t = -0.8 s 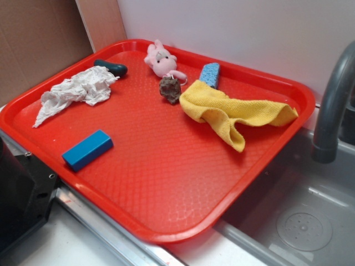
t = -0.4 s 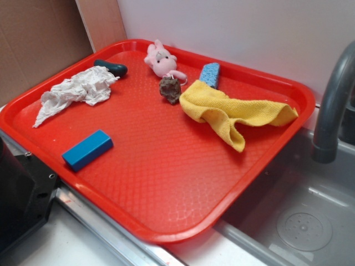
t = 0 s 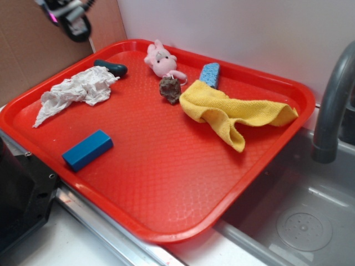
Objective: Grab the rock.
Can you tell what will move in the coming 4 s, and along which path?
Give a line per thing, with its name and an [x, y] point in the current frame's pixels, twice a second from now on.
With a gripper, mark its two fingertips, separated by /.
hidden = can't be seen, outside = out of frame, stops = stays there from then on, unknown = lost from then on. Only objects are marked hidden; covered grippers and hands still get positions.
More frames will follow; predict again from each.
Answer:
brown rock: [170, 90] [170, 90] [160, 82] [135, 62] [110, 42] hidden hidden hidden [69, 5]
robot's right gripper: [85, 38]/[98, 50] [147, 59]/[159, 78] [172, 90]/[180, 109] [175, 99]/[181, 114] [111, 47]/[126, 58] [56, 5]/[82, 11] outside [69, 5]/[95, 10] [71, 12]/[95, 16]

